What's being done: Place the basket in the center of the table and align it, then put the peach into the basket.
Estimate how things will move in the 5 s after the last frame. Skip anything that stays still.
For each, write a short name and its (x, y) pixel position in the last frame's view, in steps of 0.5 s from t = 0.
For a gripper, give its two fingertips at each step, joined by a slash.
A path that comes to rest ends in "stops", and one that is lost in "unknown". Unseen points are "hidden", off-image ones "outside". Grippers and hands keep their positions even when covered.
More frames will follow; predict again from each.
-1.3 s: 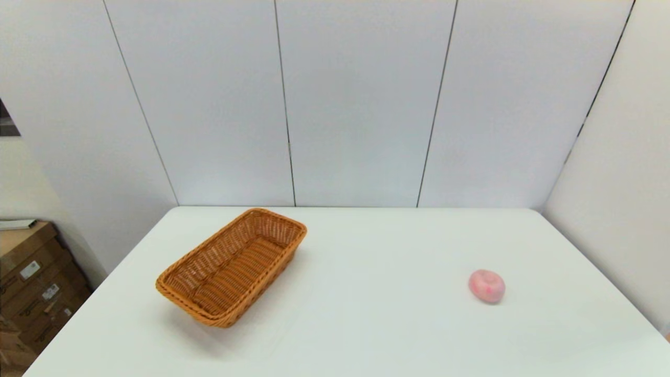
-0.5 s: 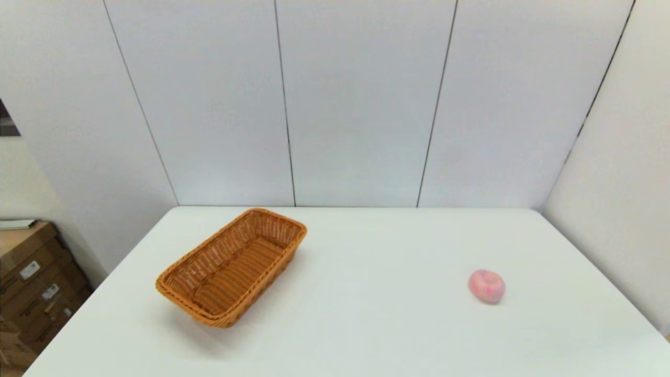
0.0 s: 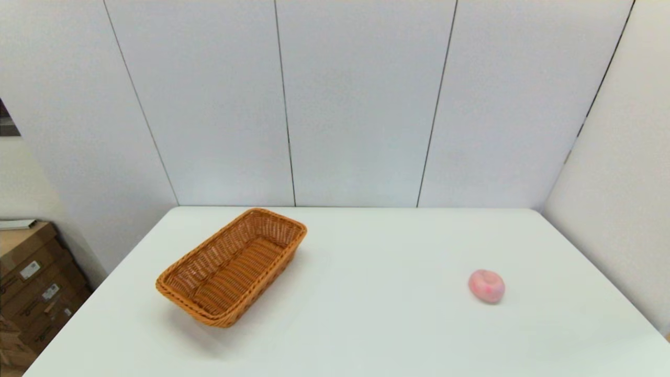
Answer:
brown wicker basket: (232, 267) (232, 267) (232, 267) (232, 267) (232, 267) (232, 267) (237, 267) (242, 266) (247, 266) (269, 243) (325, 248)
robot's left gripper: outside outside/(14, 346) (46, 351)/(106, 297) (117, 347)/(172, 292) (162, 328)/(207, 282) (178, 319)/(217, 277) (179, 323)/(218, 282) (190, 312)/(208, 293) (196, 302)/(201, 297) (209, 268)/(215, 263) (259, 261)/(265, 257)

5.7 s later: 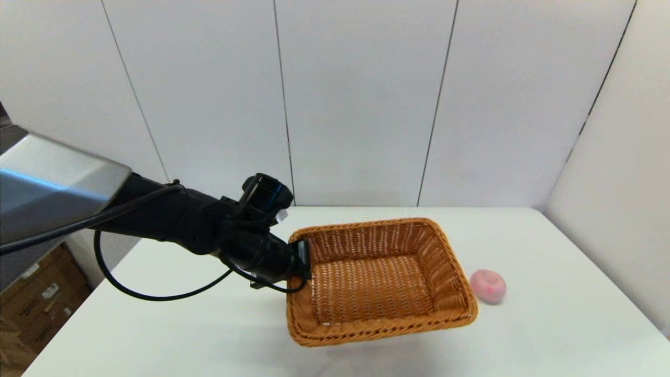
brown wicker basket: (379, 283) (379, 299) stops
robot's left gripper: (304, 280)/(310, 278) (306, 291)/(312, 290) (306, 297)/(311, 295) (305, 298)/(311, 297) (300, 299)/(318, 294) (289, 288)/(321, 278) (247, 255)/(289, 237) (125, 251)/(177, 227) outside outside outside

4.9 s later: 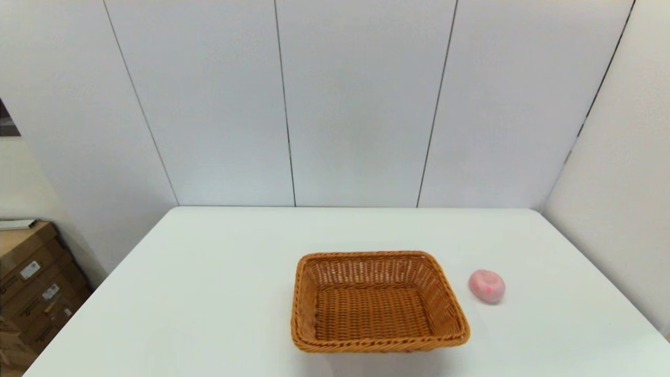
robot's right gripper: outside outside outside outside (610, 365)/outside (516, 286)/(569, 286) (496, 290)/(545, 292) (482, 293)/(528, 294) (466, 291)/(510, 291) (464, 291)/(508, 291) (477, 288)/(494, 288)

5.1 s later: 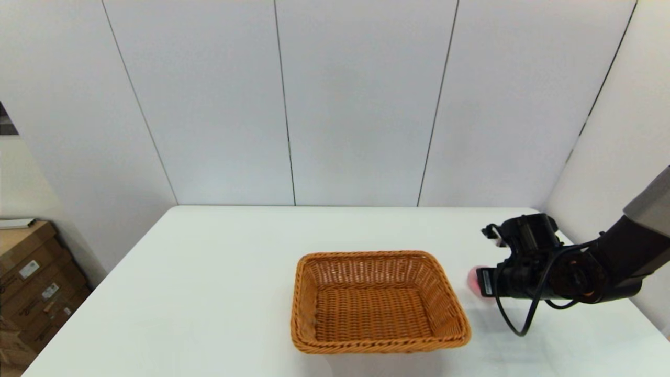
pink peach: (485, 283) (485, 279) (483, 234) (426, 240) (395, 282) (382, 300) (373, 322) stops
robot's right gripper: (483, 288)/(489, 288) (487, 288)/(488, 288) (492, 236)/(493, 236) (432, 241)/(433, 240) (400, 293)/(401, 292) (384, 306)/(387, 304) (370, 300)/(398, 283) (407, 224)/(451, 213) (516, 202)/(582, 181) outside outside

